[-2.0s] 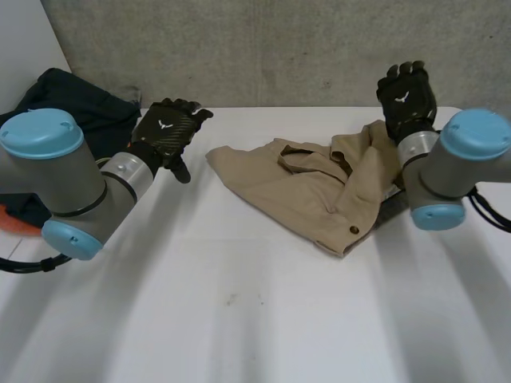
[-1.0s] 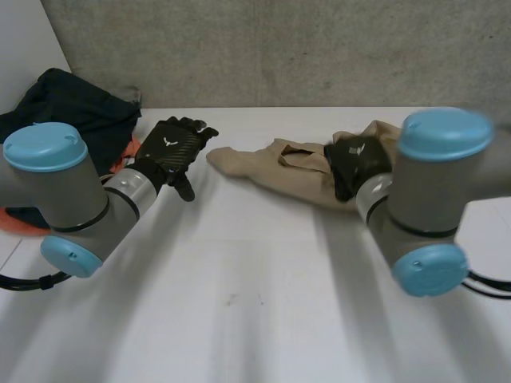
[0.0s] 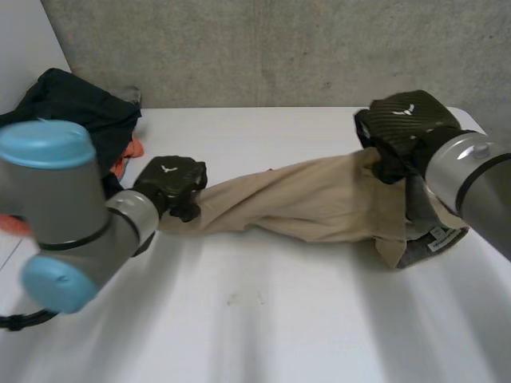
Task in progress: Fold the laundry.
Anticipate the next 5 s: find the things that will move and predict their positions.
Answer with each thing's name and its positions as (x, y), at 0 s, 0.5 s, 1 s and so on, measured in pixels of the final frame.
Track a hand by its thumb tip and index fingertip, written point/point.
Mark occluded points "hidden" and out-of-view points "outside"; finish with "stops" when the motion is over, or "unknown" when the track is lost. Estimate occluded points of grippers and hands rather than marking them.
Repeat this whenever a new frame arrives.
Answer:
tan shorts: (335, 206) (312, 227) (307, 231) (309, 227) (286, 141) (285, 176) (268, 139) (270, 169) (275, 201) (275, 199) (275, 175)
left robot hand: (194, 215)/(203, 191) (206, 207)/(224, 152) (188, 253)/(210, 201) (188, 250)/(204, 222) (137, 80)/(151, 64) (168, 121)/(179, 93) (178, 144)/(186, 115) (181, 215)/(192, 186) (182, 266)/(195, 237) (175, 266)/(190, 237) (155, 195)/(171, 166)
right robot hand: (383, 177)/(365, 148) (386, 189)/(366, 132) (382, 246)/(359, 198) (388, 240)/(367, 206) (455, 99)/(437, 69) (414, 120)/(391, 88) (382, 135)/(364, 108) (372, 207)/(352, 178) (374, 252)/(350, 218) (374, 251)/(349, 216) (399, 189)/(376, 155)

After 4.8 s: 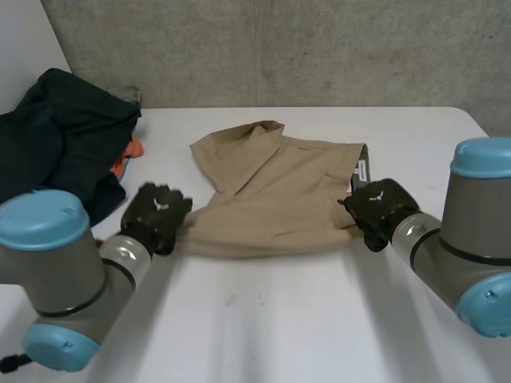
tan shorts: (275, 194) (275, 148) (295, 96) (275, 137) (281, 213) (279, 248) (275, 251) (272, 249) (270, 245) (270, 243) (273, 259)
left robot hand: (166, 251)/(184, 223) (137, 112)/(152, 80) (160, 4)/(166, 0) (177, 140)/(190, 112) (173, 300)/(204, 259) (177, 257)/(208, 207) (187, 194)/(206, 159) (180, 209)/(199, 171) (188, 280)/(210, 218) (205, 348)/(224, 297) (202, 371)/(225, 334)
right robot hand: (374, 248)/(350, 214) (435, 101)/(415, 68) (395, 41)/(387, 8) (370, 144)/(357, 118) (408, 254)/(379, 221) (427, 292)/(390, 256) (426, 281)/(391, 246) (420, 272)/(388, 238) (405, 256)/(378, 222) (397, 245)/(373, 212) (421, 285)/(384, 250)

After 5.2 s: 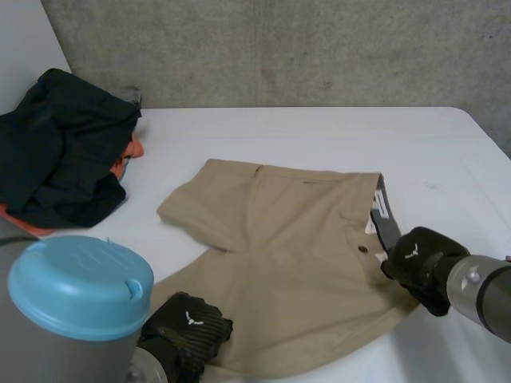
tan shorts: (275, 270) (291, 209) (291, 207) (291, 207) (287, 211) (283, 215) (279, 219) (279, 220) (278, 222) (277, 220) (301, 204)
left robot hand: (196, 375)/(224, 339) (212, 168)/(224, 140) (217, 156)/(236, 104) (202, 220)/(218, 148) (205, 194)/(219, 118) (209, 169)/(220, 88) (212, 143)/(220, 58) (231, 173)/(247, 95) (249, 203)/(278, 127) (263, 230)/(320, 142) (262, 231)/(318, 143)
right robot hand: (438, 312)/(391, 275) (385, 191)/(366, 161) (366, 163)/(351, 108) (392, 245)/(375, 195) (358, 220)/(341, 162) (323, 196)/(308, 128) (289, 172)/(274, 94) (310, 186)/(296, 115) (328, 211)/(315, 146) (325, 259)/(317, 203) (335, 224)/(337, 196)

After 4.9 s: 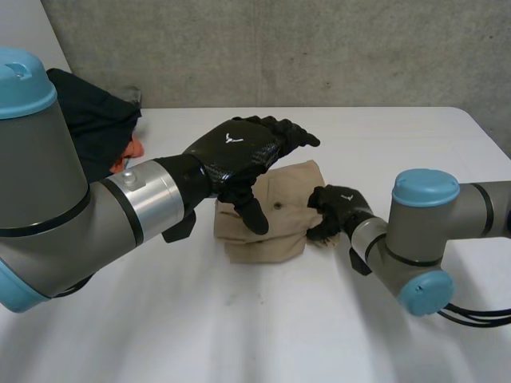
tan shorts: (275, 213) (403, 167) (459, 152) (469, 156) (475, 158) stops
dark navy shorts: (64, 152) (64, 152) (64, 152) (64, 152) (64, 152) (70, 152) (157, 194) (273, 256) (273, 257) (276, 255) (289, 257)
left robot hand: (262, 231)/(318, 143) (263, 232)/(319, 145) (262, 232)/(317, 144) (259, 230)/(312, 141) (176, 182)/(214, 109) (58, 110)/(76, 69) (157, 149)/(185, 106) (239, 200)/(269, 129) (177, 237)/(185, 163) (176, 258)/(179, 188) (185, 253)/(190, 191)
right robot hand: (311, 235)/(311, 205) (435, 183)/(439, 158) outside outside outside (360, 174)/(330, 102) (376, 199)/(346, 131) (386, 199)/(362, 129) (285, 199)/(262, 153) (272, 175)/(254, 150) (310, 171)/(289, 144)

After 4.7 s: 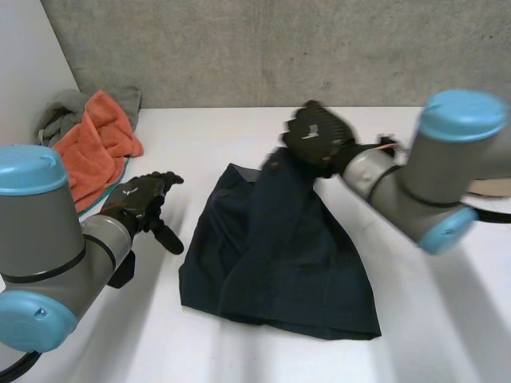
dark navy shorts: (278, 254) (296, 260) (313, 265) (331, 271) (314, 208) (298, 145) (288, 117) (289, 141) (291, 164) (298, 189) (309, 215)
left robot hand: (179, 251)/(182, 180) (189, 254)/(195, 199) (200, 258)/(208, 217) (210, 262)/(220, 235) (208, 221)/(218, 194) (207, 181)/(215, 153) (204, 167)/(213, 138) (200, 193)/(214, 164) (196, 220)/(214, 189) (204, 221)/(221, 191) (219, 204)/(234, 176)
right robot hand: (299, 164)/(284, 142) (317, 176)/(291, 145) (334, 188)/(299, 148) (351, 199)/(306, 151) (354, 177)/(320, 133) (357, 154)/(335, 115) (363, 152)/(347, 116) (372, 182)/(356, 147) (382, 212)/(365, 178) (393, 230)/(374, 199) (406, 242)/(384, 213)

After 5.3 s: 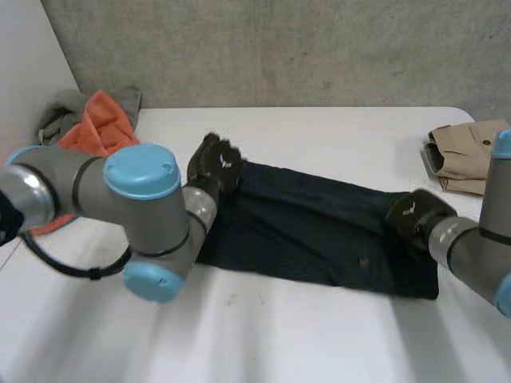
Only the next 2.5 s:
dark navy shorts: (315, 230) (295, 108) (271, 81) (284, 194) (305, 230) (310, 207)
left robot hand: (228, 194)/(241, 168) (188, 48)/(198, 16) (180, 89)/(195, 60) (182, 253)/(204, 223) (225, 219)/(244, 185) (248, 153)/(261, 110)
right robot hand: (414, 249)/(390, 222) (402, 68)/(386, 36) (363, 88)/(347, 54) (382, 236)/(357, 207) (412, 231)/(393, 204) (383, 172)/(372, 144)

